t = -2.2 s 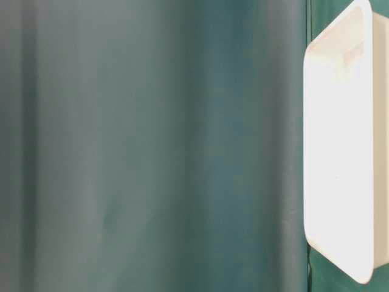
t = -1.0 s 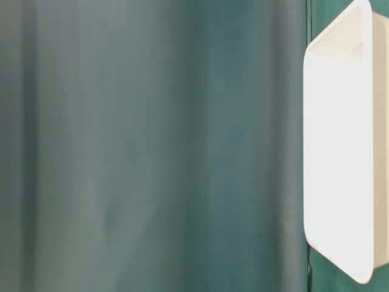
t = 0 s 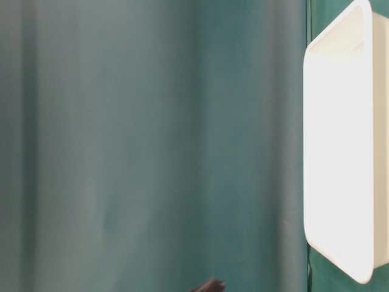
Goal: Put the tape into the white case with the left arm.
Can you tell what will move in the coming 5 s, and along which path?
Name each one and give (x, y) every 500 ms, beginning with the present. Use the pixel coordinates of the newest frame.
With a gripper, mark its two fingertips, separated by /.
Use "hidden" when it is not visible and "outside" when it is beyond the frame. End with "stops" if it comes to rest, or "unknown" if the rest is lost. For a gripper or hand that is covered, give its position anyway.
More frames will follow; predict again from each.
robot's left gripper: (214, 283)/outside (242, 257)/outside (243, 257)/outside (257, 271)/outside outside outside outside outside outside outside outside

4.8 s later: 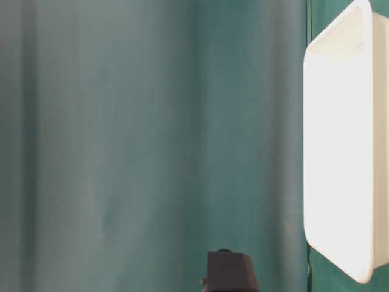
blue tape roll: hidden hidden (362, 268) (341, 240) (319, 212) (312, 201) (335, 202) (340, 203) stops
robot's left gripper: outside outside (337, 266)/(344, 271) (292, 236)/(297, 236) (294, 212)/(299, 209) (296, 206)/(301, 202) (290, 211)/(308, 197) (283, 221)/(303, 212) (280, 230)/(306, 238) (287, 267)/outside (278, 290)/outside

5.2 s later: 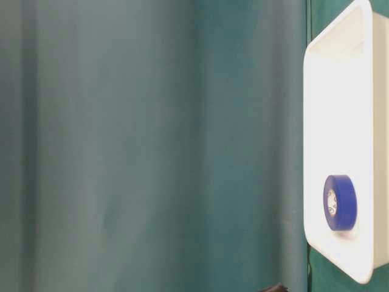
black tape roll: hidden hidden hidden hidden hidden hidden hidden hidden (387, 189) (367, 190) (340, 179)
robot's left gripper: (278, 290)/outside (285, 288)/outside (330, 247)/(371, 284) (375, 224)/outside outside outside outside outside outside (365, 197)/(379, 206) (335, 162)/(347, 166)

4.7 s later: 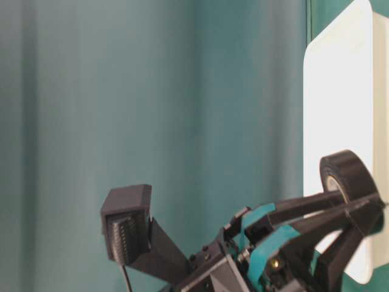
black tape roll: (351, 192) (332, 170) (313, 148) (309, 143) (318, 145) (329, 143) (340, 140) stops
robot's left gripper: (355, 192)/(368, 200) (321, 144)/(332, 146) (318, 135)/(328, 135) (309, 139)/(318, 138) (308, 141)/(334, 138) (304, 141)/(337, 137) (297, 158)/(331, 160) (290, 177)/(328, 192) (289, 222)/(328, 256) (263, 261)/outside (266, 262)/outside

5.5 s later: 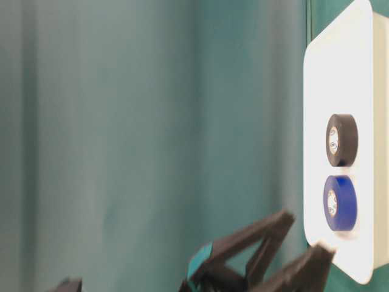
robot's left gripper: (283, 214)/(322, 258) (341, 127)/outside (380, 57)/outside outside outside outside outside outside outside outside outside

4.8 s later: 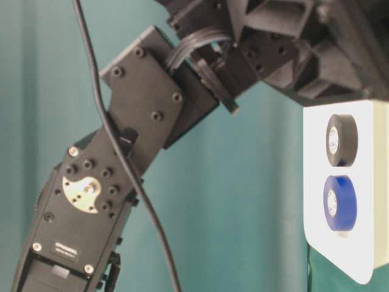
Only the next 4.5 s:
red tape roll: hidden hidden hidden (296, 78) (303, 83) (333, 82) (349, 81) stops
robot's left gripper: outside outside (313, 26)/(324, 21) (292, 66)/(300, 61) (303, 80)/(311, 75) (303, 77)/(312, 73) (297, 80)/(321, 66) (302, 93)/(324, 78) (293, 79)/(321, 69) (313, 62)/(355, 60)

